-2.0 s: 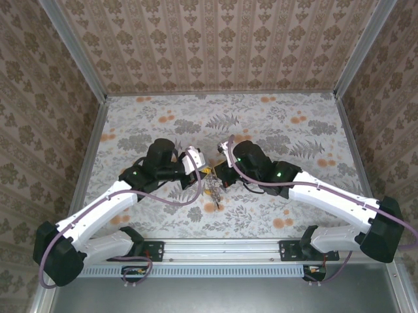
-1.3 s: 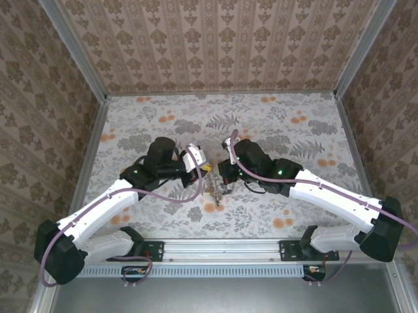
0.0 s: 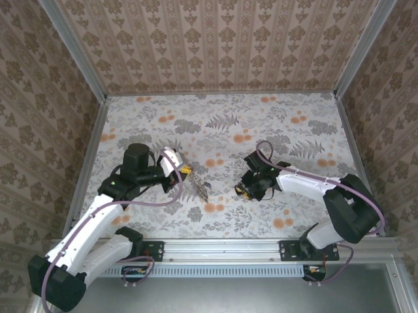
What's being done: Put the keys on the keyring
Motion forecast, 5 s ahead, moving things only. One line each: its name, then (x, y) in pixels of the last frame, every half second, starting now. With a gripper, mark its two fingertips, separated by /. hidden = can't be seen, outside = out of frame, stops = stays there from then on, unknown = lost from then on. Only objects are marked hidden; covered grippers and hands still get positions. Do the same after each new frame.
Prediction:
key with black tag: (238, 190) (239, 190) (239, 190) (239, 189) (241, 183) (254, 181) (269, 189) (253, 184) (247, 179) stops
robot's right gripper: (239, 190)/(243, 194) (243, 190)/(246, 194) (242, 191)/(245, 194) (243, 191)/(243, 191) (244, 183)/(244, 183) (260, 173)/(260, 173) (266, 181)/(266, 181) (250, 175)/(250, 175) (240, 172)/(240, 172) (239, 175)/(243, 173) (243, 177)/(249, 173)

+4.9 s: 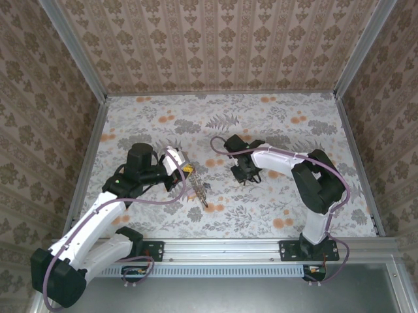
key with black tag: (248, 180) (248, 180) (248, 179) (248, 180) (249, 181) (247, 179) hidden hidden hidden hidden (255, 187)
robot's right gripper: (241, 177)/(248, 174) (245, 176)/(250, 171) (241, 177)/(247, 171) (242, 177)/(246, 173) (244, 175)/(245, 174) (243, 174)/(243, 174) (212, 170)/(212, 170) (203, 174)/(203, 174) (201, 171)/(201, 171) (238, 162)/(238, 162) (253, 182)/(253, 182)

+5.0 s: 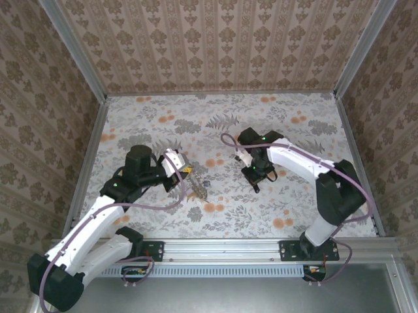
key with black tag: (255, 187) (248, 184) (242, 180) (241, 180) (235, 180) (221, 180) (207, 180) (202, 179) (199, 178) (197, 175) (197, 171)
robot's right gripper: (253, 181)/(253, 181) (240, 175)/(240, 175) (236, 174)/(239, 172) (237, 175)/(239, 174) (238, 174)/(238, 174) (222, 174)/(222, 174) (205, 177)/(205, 177) (198, 175)/(198, 174) (197, 173)/(197, 173) (198, 170)/(198, 170) (199, 170)/(199, 170)

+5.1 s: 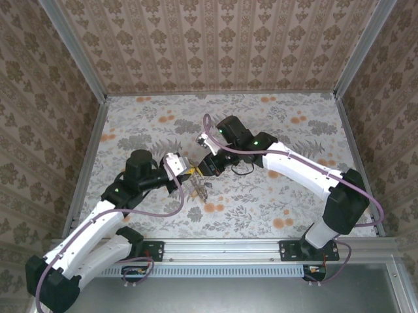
large metal keyring with tagged keys: (199, 185) (203, 185) (205, 194) (205, 193) (205, 193) (204, 193) (203, 193) (205, 194) (208, 196) stops
key with black tag: (197, 171) (199, 172) (203, 179) stops
robot's left gripper: (193, 169)/(193, 169) (197, 172)/(197, 173) (201, 178)/(201, 179) (202, 178)/(202, 178) (203, 177)/(203, 178) (203, 177)/(204, 178) (204, 179)/(204, 179) stops
robot's right gripper: (198, 171)/(200, 169) (213, 174)/(214, 167) (207, 177)/(207, 173) (206, 176)/(206, 175) (207, 182)/(208, 176) (211, 183)/(211, 176) (207, 181)/(207, 176) (207, 180)/(207, 180) stops

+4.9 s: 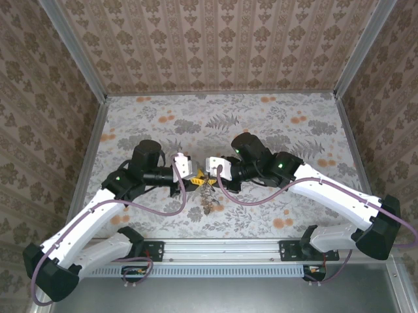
large metal keyring with tagged keys: (206, 196) (207, 202) (199, 195) (198, 195) (198, 195) (197, 195) (197, 195) (197, 195) (197, 195) (198, 195) (193, 189)
key with black tag: (205, 180) (204, 183) (196, 183) (195, 183) (195, 184) (195, 184) (195, 184) (195, 184) (195, 184) (195, 185) hidden
robot's left gripper: (204, 178)/(204, 182) (207, 182)/(207, 182) (194, 171)/(196, 177) (150, 161)/(163, 160) (143, 172)/(155, 166) (142, 173)/(155, 167) (143, 173)/(155, 167) (143, 173)/(155, 167) (143, 173)/(155, 167) (143, 173)/(155, 167) (141, 168)/(154, 163)
robot's right gripper: (209, 181)/(209, 181) (207, 180)/(207, 180) (216, 181)/(217, 175) (195, 168)/(200, 165) (188, 174)/(194, 171) (188, 176)/(192, 173) (191, 176)/(196, 173) (187, 176)/(191, 173) (187, 178)/(190, 176) (188, 177)/(189, 177) (188, 171)/(188, 171)

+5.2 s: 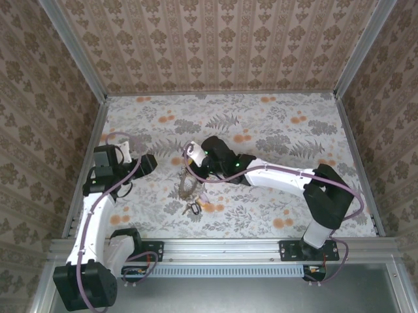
large metal keyring with tagged keys: (189, 185) (191, 181) (199, 172) (204, 188) stops
key with black tag: hidden (188, 164) (199, 156) (203, 168) (201, 168) (199, 169) (197, 168) (198, 167) (200, 167) (202, 169) (204, 170)
robot's left gripper: (142, 165)/(155, 160) (156, 154)/(166, 156) (176, 159)/(181, 172) (180, 163)/(185, 180) (186, 159)/(188, 171) (197, 167)/(198, 176) (198, 169)/(198, 170) (199, 166)/(200, 170) (200, 169)/(200, 169) (201, 171)/(201, 171) (203, 171)/(203, 172)
robot's right gripper: (187, 166)/(187, 166) (188, 160)/(188, 160) (201, 154)/(201, 154) (205, 168)/(205, 168) (202, 169)/(202, 169) (201, 171)/(201, 170) (199, 169)/(199, 169) (199, 166)/(199, 166) (202, 169)/(202, 164) (210, 172)/(210, 161) (208, 173)/(208, 164)

